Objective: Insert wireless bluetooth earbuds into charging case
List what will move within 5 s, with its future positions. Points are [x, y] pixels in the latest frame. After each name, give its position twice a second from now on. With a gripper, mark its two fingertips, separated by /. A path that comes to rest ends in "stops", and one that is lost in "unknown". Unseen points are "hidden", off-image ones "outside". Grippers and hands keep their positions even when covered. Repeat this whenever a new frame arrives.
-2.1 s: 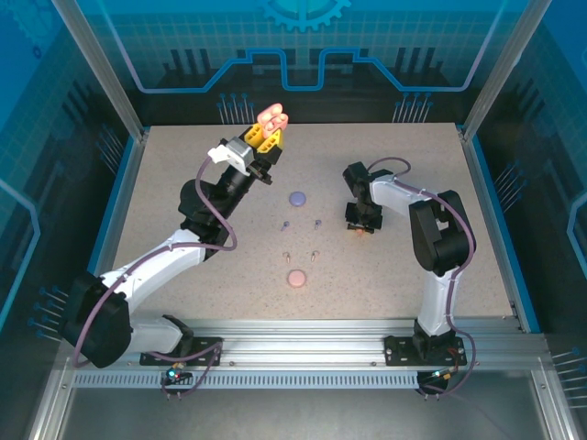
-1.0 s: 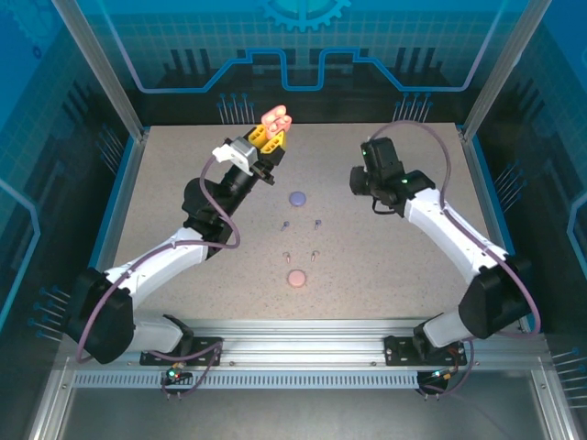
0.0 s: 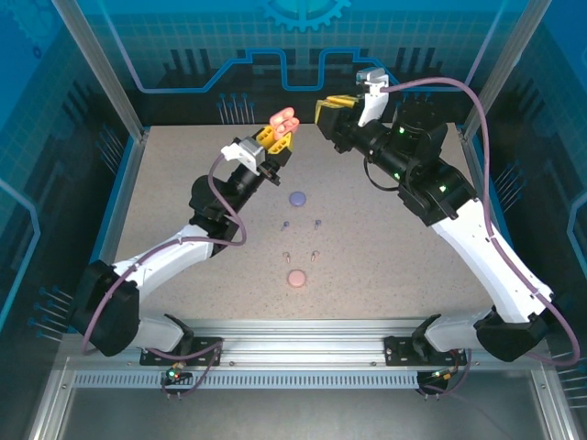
rectangular coral charging case: [283, 123] [287, 123] [291, 123] [292, 123] [292, 123] [293, 124] [296, 126] [297, 125] [299, 125] [301, 126] [304, 131]
coral earbud: hidden hidden hidden hidden hidden [298, 115] [301, 120] [302, 121] [305, 123] [308, 126] [311, 131]
robot's left gripper: [278, 124]/[285, 129] [286, 125]/[292, 129] [287, 125]/[294, 129] [287, 124]/[294, 129] [288, 124]/[295, 129] [290, 125]/[296, 130] stops
robot's right gripper: [323, 99]/[333, 97] [309, 100]/[317, 97] [304, 105]/[312, 101] [307, 105]/[314, 102] [304, 106]/[312, 104] [304, 111]/[311, 108] [304, 116]/[312, 112] [303, 117]/[314, 111] [305, 122]/[320, 114] [307, 130]/[324, 121] [330, 150]/[348, 142]

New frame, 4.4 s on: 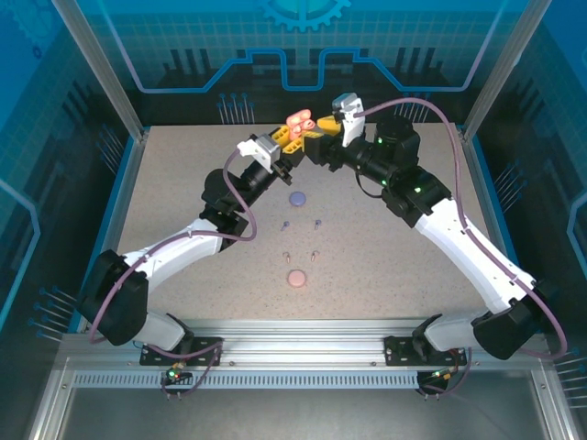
rectangular coral charging case: [301, 125] [304, 130] [306, 136] [310, 142] [315, 149] [319, 154] [326, 160] [343, 172] [362, 186] [382, 200] [377, 204]
coral earbud: [307, 125] [310, 130] [314, 136] [317, 142] [322, 149] hidden hidden hidden hidden hidden hidden
robot's left gripper: [294, 125]/[300, 129] [293, 123]/[300, 127] [297, 126]/[303, 131] [306, 142]/[312, 148] [312, 148]/[317, 153] [313, 149]/[318, 154] [319, 150]/[323, 155] [353, 178]/[357, 179] [379, 194]/[383, 192] [379, 197]/[386, 193] [364, 203]/[377, 197]
robot's right gripper: [307, 128]/[323, 120] [323, 152]/[341, 142] [341, 100]/[346, 100] [321, 96]/[322, 96] [313, 118]/[313, 118] [315, 134]/[316, 134] [354, 137]/[357, 137] [398, 191]/[412, 200] [414, 196]/[429, 207] stops

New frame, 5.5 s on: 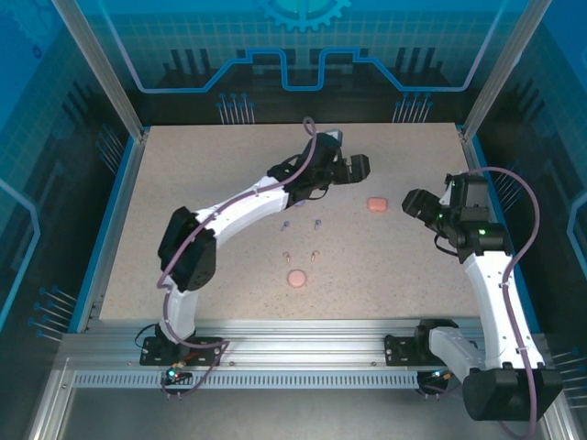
round pink charging case: [296, 279] [296, 279] [296, 279] [296, 279] [296, 279] [296, 279] [296, 279] [296, 279] [295, 279] hidden [334, 208]
robot's left gripper: [332, 165]/[362, 163] [281, 159]/[316, 163] [219, 163]/[254, 157] [201, 197]/[230, 182] [201, 226]/[225, 207] [204, 233]/[227, 213] [206, 233]/[229, 213] [207, 232]/[229, 212] [207, 233]/[228, 212] [216, 227]/[235, 208] [258, 223]/[275, 211]
robot's right gripper: [415, 198]/[436, 213] [404, 210]/[433, 226] [364, 228]/[394, 237] [320, 248]/[350, 248] [289, 267]/[317, 260] [287, 275]/[312, 268] [287, 275]/[308, 270] [287, 276]/[306, 271] [289, 276]/[303, 273] [300, 247]/[315, 247] [332, 200]/[344, 208]

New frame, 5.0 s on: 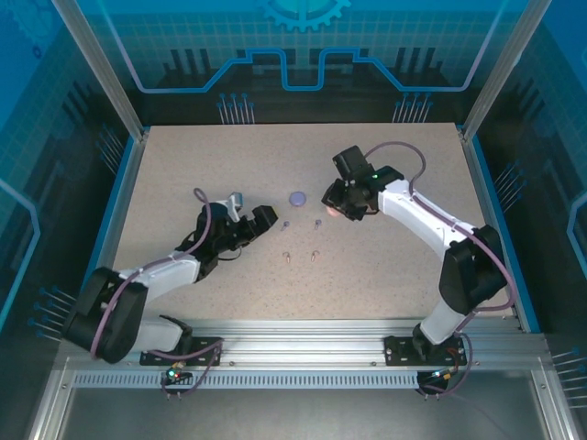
round pink charging case: [334, 208] [319, 204] [307, 203] [302, 203] [302, 203] [300, 204] [299, 203] [303, 204] stops
robot's left gripper: [259, 223]/[276, 211] [288, 212]/[303, 205] [296, 207]/[305, 203] [298, 205]/[305, 203] [298, 204]/[303, 202] [298, 203]/[301, 202] [297, 201]/[300, 200] [301, 204]/[304, 204] stops
robot's right gripper: [332, 199]/[344, 208] [319, 193]/[327, 204] [305, 196]/[312, 208] [300, 194]/[308, 206] [300, 195]/[308, 206] [300, 184]/[313, 205] [329, 183]/[347, 196] [321, 201]/[335, 202] [311, 201]/[324, 200] [324, 204]/[335, 205] [322, 204]/[332, 205]

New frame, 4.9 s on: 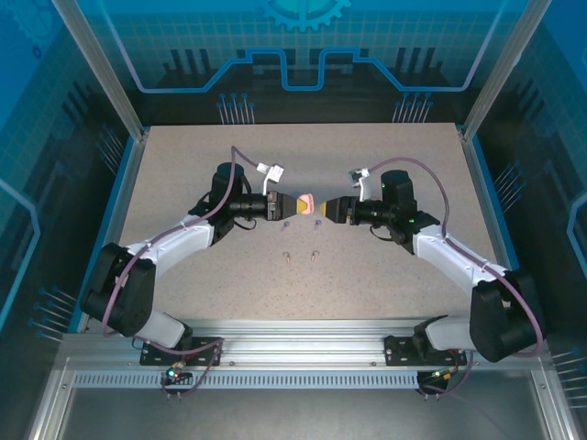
round pink charging case: [305, 203] [306, 203] [306, 202] [306, 201] [306, 200] [309, 196] [314, 191] [318, 185] [323, 188] [320, 194] [314, 195]
robot's left gripper: [304, 202]/[306, 202] [304, 200]/[306, 201] [304, 199]/[306, 200] [304, 199]/[306, 200] [305, 198]/[307, 198] [306, 198]/[308, 198] [305, 197]/[312, 198] [287, 186]/[302, 188] [283, 175]/[298, 180] [296, 195]/[304, 198] [305, 201]/[310, 203]
robot's right gripper: [323, 203]/[334, 204] [314, 204]/[323, 204] [312, 199]/[319, 200] [311, 200]/[315, 200] [312, 199]/[317, 200] [313, 199]/[315, 199] [315, 197]/[315, 197] [328, 187]/[328, 187] [334, 186]/[335, 186] [331, 191]/[331, 191] [319, 189]/[320, 189]

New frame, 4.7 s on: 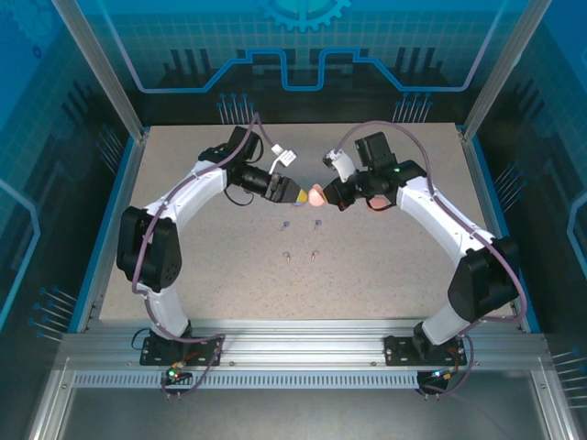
round pink charging case: [316, 195] [312, 195] [309, 195] [309, 195] [303, 194] [280, 184] [247, 161] [227, 149] stops
robot's left gripper: [301, 198]/[307, 201] [306, 201]/[310, 203] [306, 201]/[310, 203] [308, 202]/[309, 203] [303, 201]/[304, 202] [281, 190]/[284, 193] [245, 161]/[249, 163] [224, 150]/[230, 152] stops
robot's right gripper: [326, 192]/[326, 192] [317, 190]/[317, 190] [317, 191]/[317, 191] [317, 192]/[317, 192] [334, 172]/[345, 169] [322, 191]/[338, 192] [301, 229]/[321, 227] [281, 247]/[298, 243] [281, 250]/[295, 247] stops

